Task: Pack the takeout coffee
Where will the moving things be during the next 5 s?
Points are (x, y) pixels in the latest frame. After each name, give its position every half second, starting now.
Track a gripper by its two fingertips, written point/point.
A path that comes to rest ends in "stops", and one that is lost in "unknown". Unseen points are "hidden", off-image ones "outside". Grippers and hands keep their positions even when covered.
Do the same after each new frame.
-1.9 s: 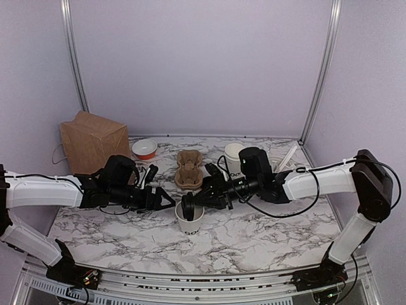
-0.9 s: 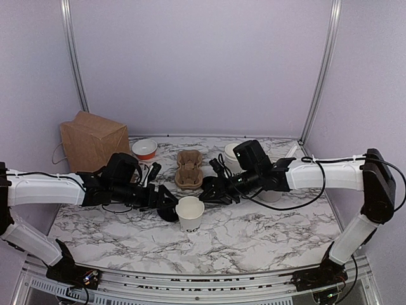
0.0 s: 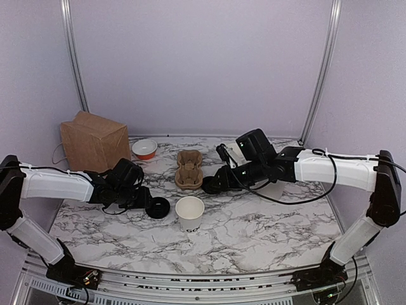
black plastic lid: (158, 208) (159, 208) (156, 200) (155, 191) (158, 194) (159, 207) (165, 213) (170, 219) (172, 217) (173, 213) (172, 198)
robot's left gripper: (140, 201)/(152, 200) (144, 208)/(152, 208) (146, 204)/(148, 203) (149, 192)/(150, 192) (149, 193)/(150, 193) (149, 207)/(151, 207) (160, 214)/(162, 214) (164, 221)/(166, 220) (165, 221)/(167, 221) (167, 214)/(172, 214) (168, 201)/(176, 200)
robot's right gripper: (209, 186)/(215, 187) (210, 181)/(216, 181) (192, 143)/(199, 143) (189, 190)/(200, 184) (180, 207)/(186, 185) (180, 208)/(180, 187) (180, 221)/(177, 195) (180, 225)/(176, 202) (175, 223)/(173, 207) (171, 217)/(170, 208) (170, 207)/(170, 199)

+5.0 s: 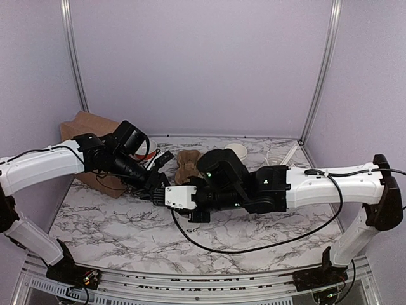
black plastic lid: (172, 197) (172, 191) (175, 188) (180, 194) (184, 195) (187, 197) (189, 200) (190, 202) stops
robot's left gripper: (169, 200)/(176, 199) (170, 187)/(179, 185) (161, 169)/(172, 166) (151, 162)/(163, 159) (152, 177)/(163, 173) (161, 188)/(172, 184) (164, 193)/(175, 190) (167, 199)/(178, 196) (169, 201)/(180, 199) (170, 204)/(182, 202) (172, 207)/(184, 205)
robot's right gripper: (170, 206)/(170, 199) (172, 202)/(172, 196) (175, 188)/(176, 185) (176, 199)/(177, 197) (182, 197)/(183, 197) (183, 198)/(184, 199) (186, 200)/(187, 201) (187, 199)/(188, 201) (189, 203)/(190, 205) stops

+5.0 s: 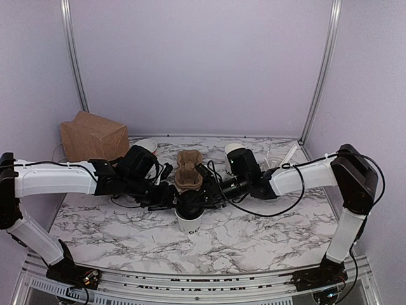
robot's right gripper: (189, 203)/(191, 205) (189, 200)/(192, 201) (192, 201)/(196, 201) (192, 200)/(198, 199) (190, 205)/(197, 203) (190, 204)/(198, 201) (190, 204)/(199, 200) stops

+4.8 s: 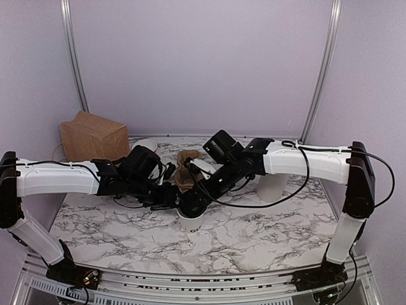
robot's left gripper: (174, 206)/(186, 205) (174, 206)/(186, 205) (174, 205)/(186, 204) (167, 206)/(178, 205) (170, 206)/(182, 204) (173, 202)/(185, 201) stops

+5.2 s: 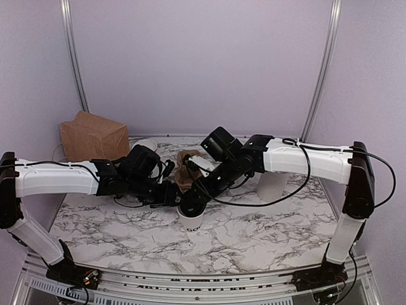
black plastic lid: (193, 203) (193, 203) (193, 203) (196, 202) (206, 202) (228, 200) (228, 200) (227, 200) (223, 190) (205, 147) (185, 125)
robot's left gripper: (173, 203)/(186, 202) (172, 198)/(184, 197) (168, 200)/(180, 198) (169, 203)/(181, 202) (171, 203)/(183, 202) (171, 202)/(183, 200) (168, 195)/(179, 193) (165, 191)/(177, 189) (163, 184)/(175, 181) (159, 152)/(167, 144) (167, 127)/(172, 119)
robot's right gripper: (191, 201)/(200, 195) (191, 200)/(199, 195) (192, 202)/(202, 197) (192, 198)/(203, 192) (195, 195)/(205, 191) (213, 194)/(228, 189) (234, 198)/(246, 196) (234, 201)/(244, 200) (234, 191)/(235, 191) (209, 147)/(210, 147) (183, 130)/(183, 131)

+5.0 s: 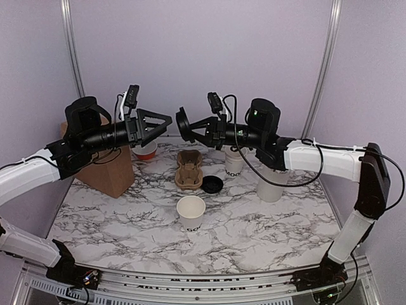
black plastic lid: (185, 125) (184, 120) (184, 121) (184, 122) (184, 123) (184, 124) (184, 125) (185, 126) (184, 134) (187, 166) (188, 192)
robot's left gripper: (166, 128)/(171, 120) (175, 126)/(180, 119) (175, 127)/(182, 122) (176, 128)/(184, 123) (177, 129)/(185, 124) (178, 130)/(185, 124) (178, 131)/(186, 126) (179, 131)/(187, 126) (176, 139)/(186, 135) (175, 168)/(191, 167) (176, 193)/(195, 197)
robot's right gripper: (184, 130)/(184, 131) (180, 125)/(180, 126) (179, 128)/(179, 129) (179, 128)/(179, 129) (181, 129)/(181, 130) (181, 130)/(181, 131) (181, 132)/(181, 133) (182, 133)/(183, 137) (194, 123)/(202, 131) (219, 124)/(234, 128) (224, 142)/(242, 142)

